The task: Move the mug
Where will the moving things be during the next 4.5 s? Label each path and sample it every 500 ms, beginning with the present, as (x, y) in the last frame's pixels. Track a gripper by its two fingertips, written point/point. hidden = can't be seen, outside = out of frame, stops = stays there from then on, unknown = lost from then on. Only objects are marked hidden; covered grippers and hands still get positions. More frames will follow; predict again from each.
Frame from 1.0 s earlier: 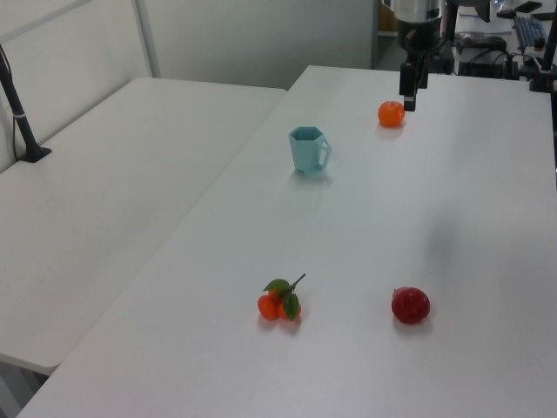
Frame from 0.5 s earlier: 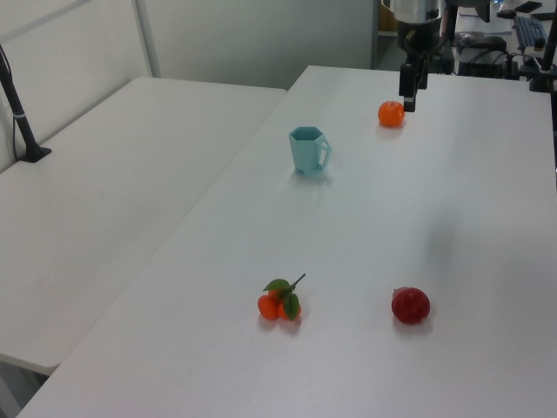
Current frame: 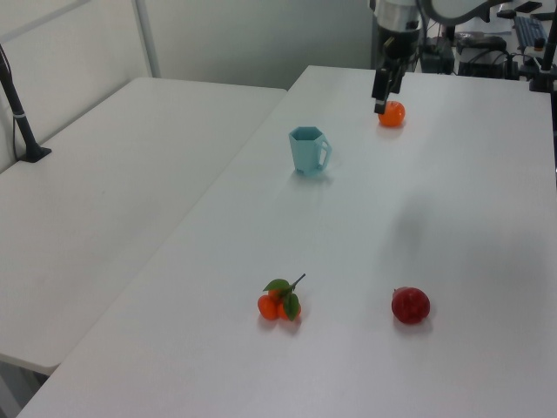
light blue hexagonal mug: (309, 150) (309, 150) (309, 150) (307, 149) (307, 138) (356, 139) (394, 167) (412, 183) stops
robot gripper: (379, 112)/(394, 92) (339, 135)/(359, 118) (324, 159)/(342, 145) (318, 166)/(329, 158) (320, 154)/(327, 149) (373, 155)/(379, 149) (415, 180)/(420, 173) (423, 192)/(432, 178) (416, 167)/(422, 151) (414, 107)/(425, 86)

